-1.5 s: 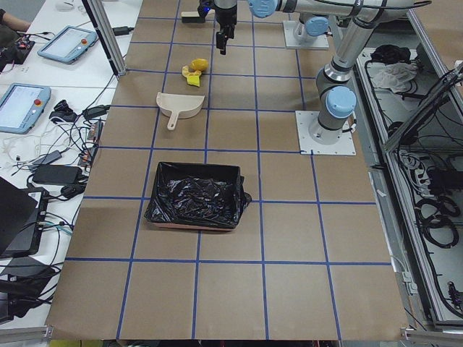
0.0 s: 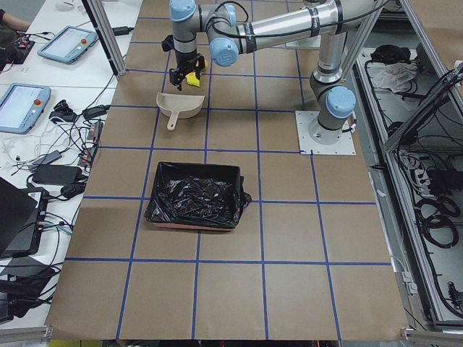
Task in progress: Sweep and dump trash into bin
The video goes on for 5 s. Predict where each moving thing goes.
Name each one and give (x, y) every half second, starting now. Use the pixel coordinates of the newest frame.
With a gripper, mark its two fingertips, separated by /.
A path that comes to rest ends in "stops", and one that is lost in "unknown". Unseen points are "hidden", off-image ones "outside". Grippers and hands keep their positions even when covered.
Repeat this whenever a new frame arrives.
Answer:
hand brush with black bristles: (200, 15) (200, 15) (200, 15) (200, 15) (200, 15) (199, 15) (199, 13) (201, 18) (207, 28) (209, 38) (210, 48)
robot's left gripper: (182, 89)/(198, 79) (164, 102)/(184, 96) (158, 105)/(179, 106) (157, 106)/(176, 107) (158, 110)/(177, 112) (166, 116)/(184, 116) (171, 120)/(189, 119) (171, 121)/(189, 121) (173, 120)/(187, 120) (179, 121)/(181, 121) (179, 119)/(181, 119)
robot's right gripper: outside (213, 6)/outside (215, 16)/(214, 7) (221, 18)/(219, 9) (220, 16)/(219, 11) (219, 14)/(218, 12) (218, 13)/(218, 10) (222, 20)/(222, 17) (227, 33)/(229, 30) (231, 47)/(233, 44) (230, 56)/(232, 52)

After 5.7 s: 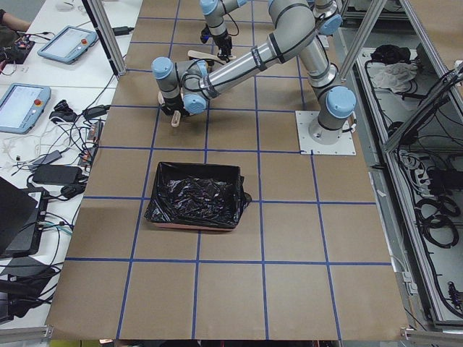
hand brush with black bristles: (208, 57) (205, 62) (203, 67) (201, 71) (200, 74) hidden hidden hidden hidden (197, 70) (197, 56)
robot's right gripper: (229, 65)/(230, 61) (228, 72)/(229, 68) (222, 76)/(224, 72) (220, 78)/(222, 74) (220, 82)/(221, 79) (216, 90)/(217, 87) (216, 93)/(217, 90) (219, 97)/(220, 94) (219, 89)/(221, 86) (222, 84)/(223, 80) (221, 61)/(222, 57)

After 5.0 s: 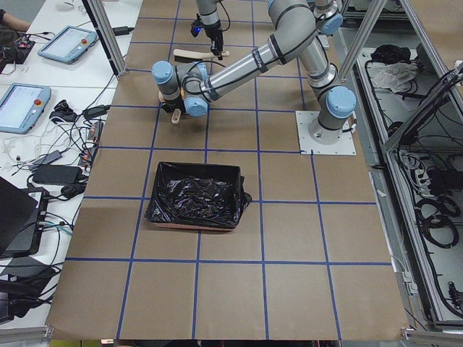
beige dustpan: (181, 100) (178, 100) (176, 100) (171, 113) (167, 126) (166, 143) (177, 170) (189, 190) (203, 197) stops
hand brush with black bristles: (197, 56) (199, 32) (200, 9) (200, 10) (199, 11) stops
yellow sponge piece: (182, 94) (182, 95) (181, 98) (172, 113) (163, 128) (161, 147) (174, 174) (186, 193) (198, 197) (204, 195) (205, 190)
croissant: hidden hidden hidden hidden hidden (154, 139) (164, 166) (174, 186) (185, 192) hidden hidden
robot's left gripper: (180, 115)/(181, 115) (180, 113)/(181, 112) (177, 114)/(179, 113) (174, 121)/(176, 120) (175, 135)/(177, 135) (181, 162)/(184, 161) (194, 190)/(196, 189) (204, 210)/(206, 210) (211, 217)/(213, 217) (209, 219)/(212, 219) (205, 219)/(208, 219)
robot's right gripper: (221, 60)/(222, 57) (223, 27)/(224, 25) (223, 11)/(224, 9) (223, 8)/(223, 5) (218, 11)/(219, 9) stops

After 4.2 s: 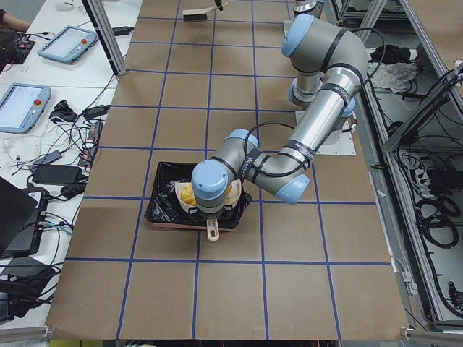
beige dustpan: (208, 200) (207, 199) (206, 198) (205, 197) (202, 194) (198, 186) (193, 163) (187, 132) (181, 102) stops
yellow sponge piece: (203, 199) (204, 194) (206, 188) (208, 183) (204, 186) (193, 202) (190, 207) stops
orange potato-shaped item: (221, 189) (220, 187) (219, 185) (218, 182) stops
croissant: (189, 194) hidden hidden hidden hidden hidden hidden hidden (180, 184) stops
robot's left gripper: (210, 220)/(213, 220) (208, 218)/(211, 218) (203, 217)/(206, 217) (197, 212)/(200, 212) (196, 211)/(198, 211) (193, 206)/(195, 206) (184, 171)/(186, 171) (175, 132)/(177, 132) (172, 109)/(174, 109) (175, 112)/(177, 112) (177, 115)/(179, 115)
robot's right gripper: (221, 13)/(221, 10) (221, 13)/(221, 11) (221, 14)/(221, 11) (222, 14)/(221, 12) (222, 15)/(222, 12) (222, 15)/(222, 12) (221, 16)/(221, 11) (220, 15)/(220, 9) (214, 1)/outside outside outside

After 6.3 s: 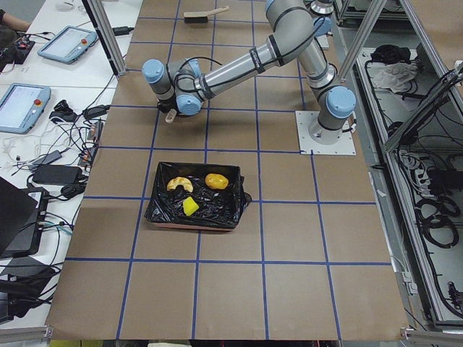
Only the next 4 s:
robot's left gripper: (177, 115)/(178, 115) (179, 116)/(181, 116) (174, 113)/(185, 113) (168, 109)/(186, 109) (169, 91)/(189, 89) (182, 70)/(202, 62) (191, 71)/(206, 58) (199, 60)/(207, 46) (207, 53)/(210, 39)

